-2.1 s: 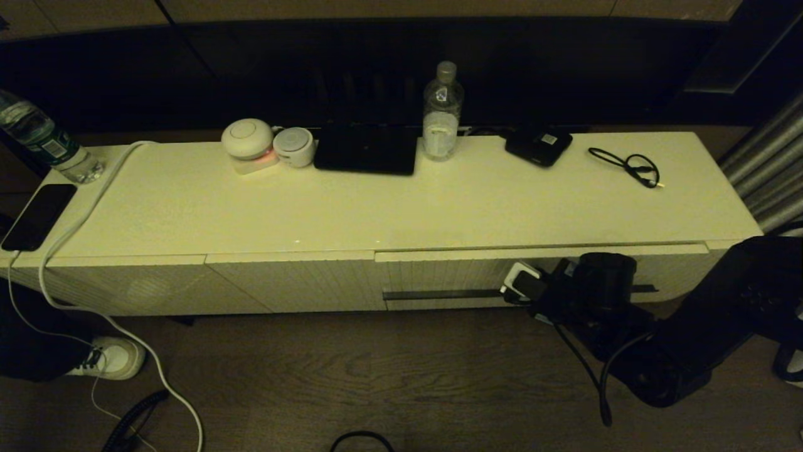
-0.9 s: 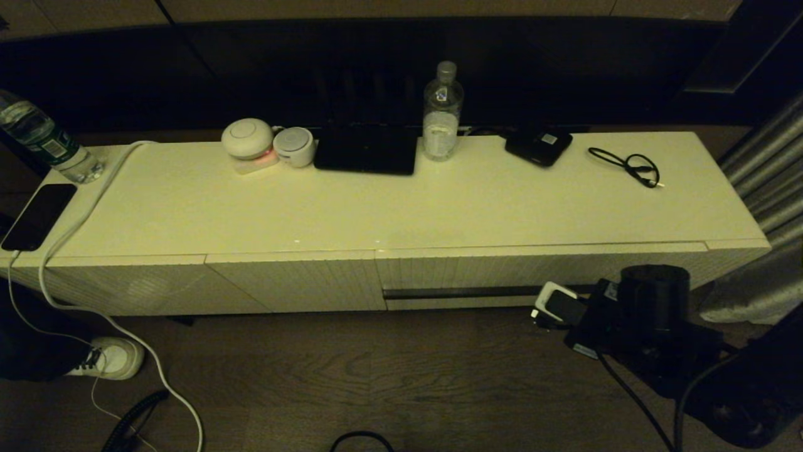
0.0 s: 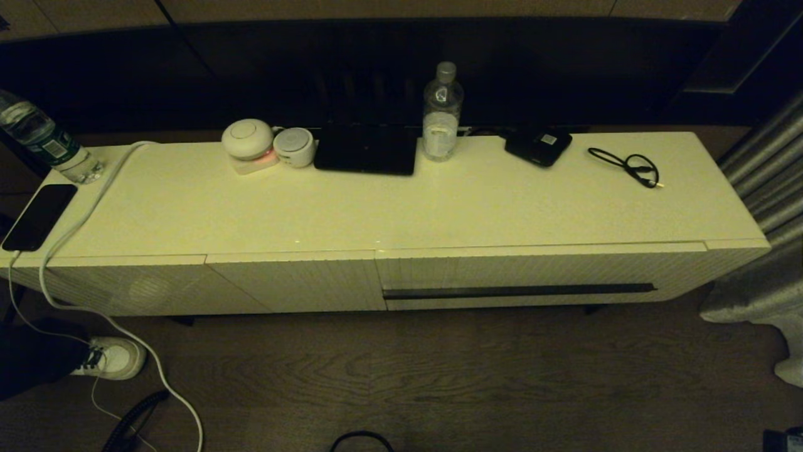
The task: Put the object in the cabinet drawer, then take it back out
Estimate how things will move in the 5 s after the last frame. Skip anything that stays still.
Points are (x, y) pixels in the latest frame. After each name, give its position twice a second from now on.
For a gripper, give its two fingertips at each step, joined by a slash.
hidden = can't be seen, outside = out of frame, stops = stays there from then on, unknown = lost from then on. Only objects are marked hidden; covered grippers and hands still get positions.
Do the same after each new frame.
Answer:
robot's right gripper: outside (654, 415)/(654, 413) (574, 345)/(574, 344) (548, 361)/(547, 330) (546, 382)/(539, 332) (561, 389)/(549, 331) (549, 372)/(541, 316) (541, 363)/(536, 308) (540, 356)/(537, 303) (537, 344)/(536, 293) (534, 339)/(534, 289)

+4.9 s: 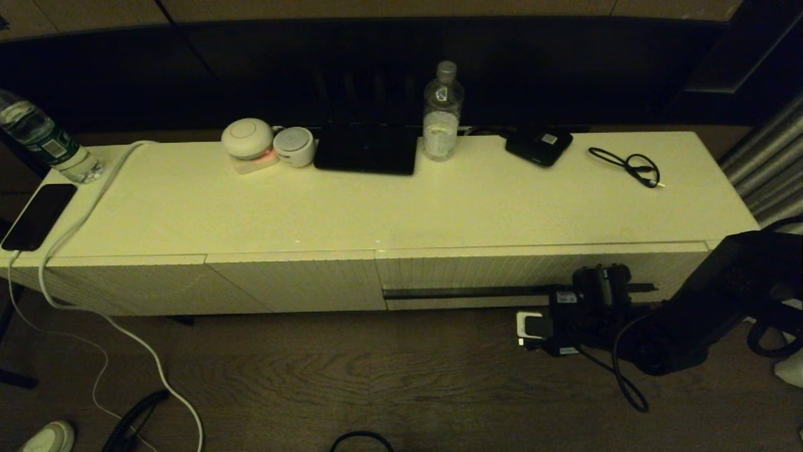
white cabinet drawer: (529, 251) (529, 251) (529, 251) (529, 251) (529, 251) (529, 251) (530, 253) (530, 256) (531, 260) (533, 265) (535, 271)
robot's right gripper: (534, 339)/(533, 289) (534, 338)/(534, 289) (536, 342)/(535, 293) (536, 346)/(535, 297) (533, 335)/(534, 286) (528, 329)/(531, 281) (527, 334)/(529, 286) (527, 345)/(529, 296) (531, 370)/(529, 317) (543, 392)/(539, 335) (561, 412)/(555, 349)

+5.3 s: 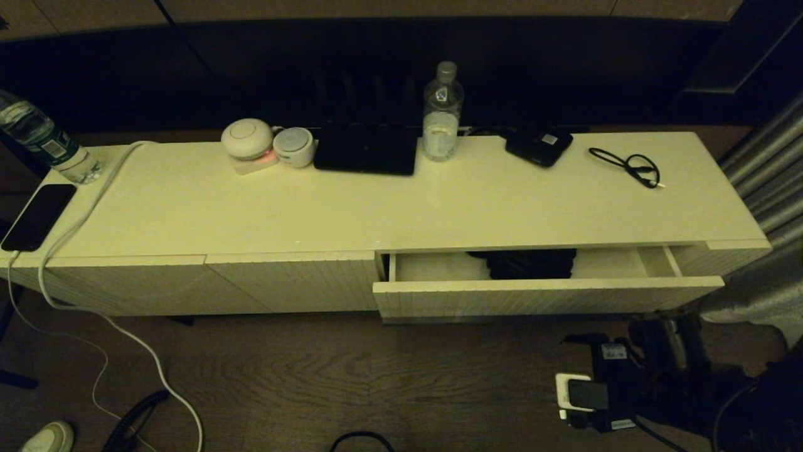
robot's right gripper: (572, 412)/(567, 345) (599, 365)/(600, 311) (616, 304)/(616, 302) (599, 288)/(599, 287) (590, 285)/(590, 283) (582, 279)/(582, 278) (580, 280)/(580, 279) (579, 277)/(579, 276) (580, 276)/(580, 275) (574, 272)/(574, 271) (571, 270)/(571, 269)

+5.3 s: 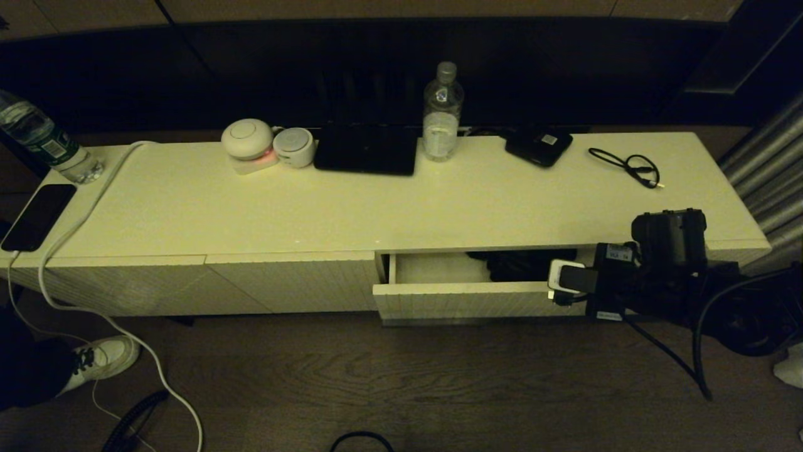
white cabinet drawer: (536, 276) (540, 290) (543, 301) (547, 314) (551, 329) stops
black folded umbrella: (518, 257) (521, 273) (524, 288) (528, 304) (532, 320) stops
robot's right gripper: (572, 279)/(572, 277) (578, 308)/(579, 307) (584, 333)/(584, 332) (590, 359)/(590, 358) (600, 386)/(600, 384) (600, 372)/(600, 371) (603, 326)/(603, 325) (571, 327)/(570, 311) (566, 340)/(560, 295) (566, 342)/(559, 288) (569, 354)/(559, 296)

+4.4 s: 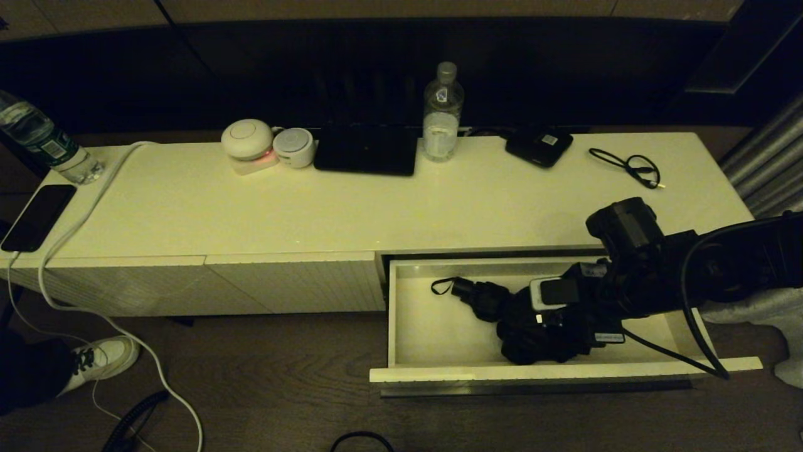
black folded umbrella: (532, 319) (532, 319) (532, 319) (532, 319) (532, 319) (531, 320) (531, 323) (533, 329) (537, 326) (544, 313) (556, 282)
robot's right gripper: (565, 341)/(558, 287) (569, 352)/(559, 294) (562, 354)/(552, 296) (553, 354)/(544, 298) (548, 358)/(539, 303) (547, 354)/(540, 311) (546, 343)/(543, 327) (549, 347)/(547, 334) (560, 336)/(559, 332) (569, 312)/(568, 309) (591, 285)/(591, 281)

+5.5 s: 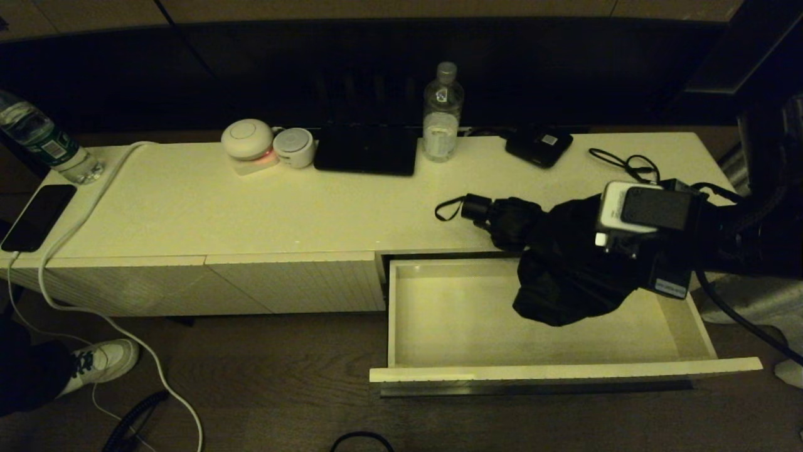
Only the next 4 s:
black folded umbrella: (567, 254) (536, 214) (514, 184) (501, 185) (492, 189) (493, 187) (498, 185) (497, 183) (494, 191)
robot's right gripper: (597, 242)/(598, 238) (566, 208)/(569, 205) (538, 168)/(541, 167) (514, 183)/(517, 182) (501, 186)/(504, 186) (504, 186)/(507, 186) (511, 180)/(514, 180) (511, 180)/(514, 180) (494, 184)/(528, 181)

